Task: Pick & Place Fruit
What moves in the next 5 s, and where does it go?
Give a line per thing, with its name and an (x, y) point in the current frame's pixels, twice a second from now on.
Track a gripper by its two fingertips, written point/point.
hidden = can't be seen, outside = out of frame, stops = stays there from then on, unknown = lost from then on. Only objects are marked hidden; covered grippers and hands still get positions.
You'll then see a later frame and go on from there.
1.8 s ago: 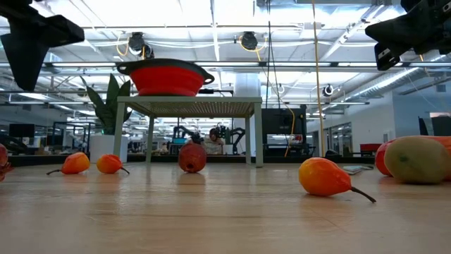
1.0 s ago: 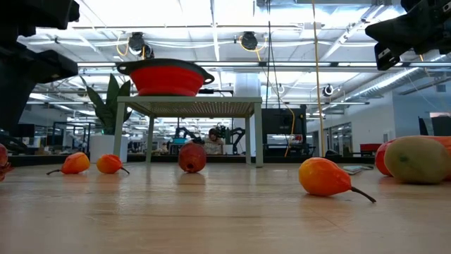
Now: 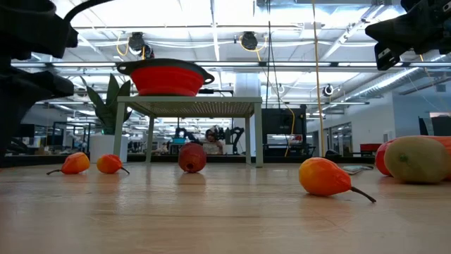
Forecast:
dark red pomegranate: hidden (0, 164) (10, 142) (60, 81) hidden hidden hidden hidden hidden hidden hidden
robot's left gripper: (2, 165)/outside (14, 164)/outside (32, 146)/outside (83, 85)/(65, 69) outside outside outside outside outside outside outside

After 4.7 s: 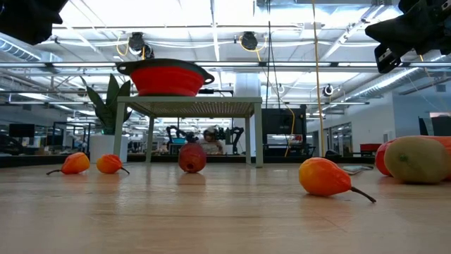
robot's left gripper: outside outside outside outside outside outside outside outside outside outside (182, 7)/(191, 4)

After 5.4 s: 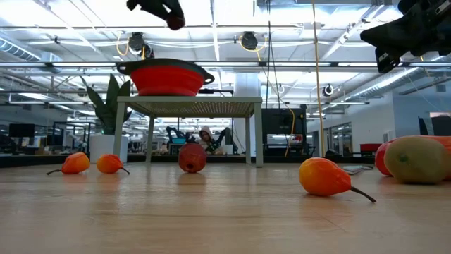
dark red pomegranate: (175, 21) (168, 45) hidden hidden hidden hidden hidden hidden hidden hidden hidden
robot's left gripper: (173, 22)/(181, 17) (164, 49)/(173, 43) (163, 77)/(172, 73) (158, 93)/(166, 90) (158, 96)/(167, 93) (158, 95)/(171, 91) (170, 60)/(182, 52) (174, 20)/(181, 13) outside outside (130, 7)/(130, 7)

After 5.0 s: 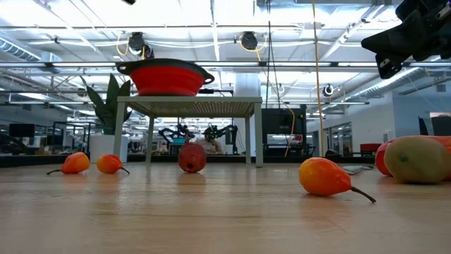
robot's left gripper: (130, 7)/(130, 7) (39, 47)/(39, 47) outside outside outside outside outside outside outside outside outside

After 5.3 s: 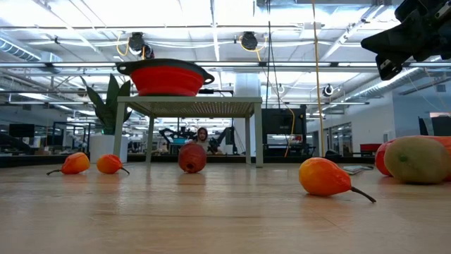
round orange fruit: hidden (20, 52) (94, 17) hidden (127, 1) hidden hidden hidden hidden hidden hidden
robot's left gripper: outside (33, 55)/(26, 56) (113, 10)/(118, 4) outside (116, 19)/(130, 4) outside outside outside outside outside outside

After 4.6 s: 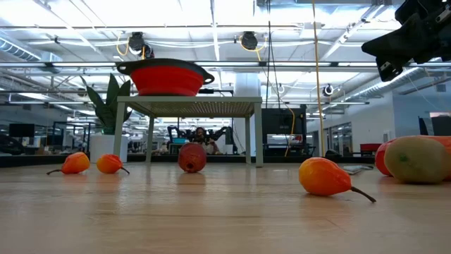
round orange fruit: hidden hidden hidden (218, 0) (190, 9) (177, 22) (179, 29) (174, 31) (182, 47) (185, 60) hidden
robot's left gripper: outside outside outside outside (184, 25)/(191, 9) (177, 29)/(182, 20) (180, 34)/(185, 30) (174, 32)/(178, 31) (182, 48)/(185, 48) (179, 75)/(181, 75) (163, 82)/(166, 83)

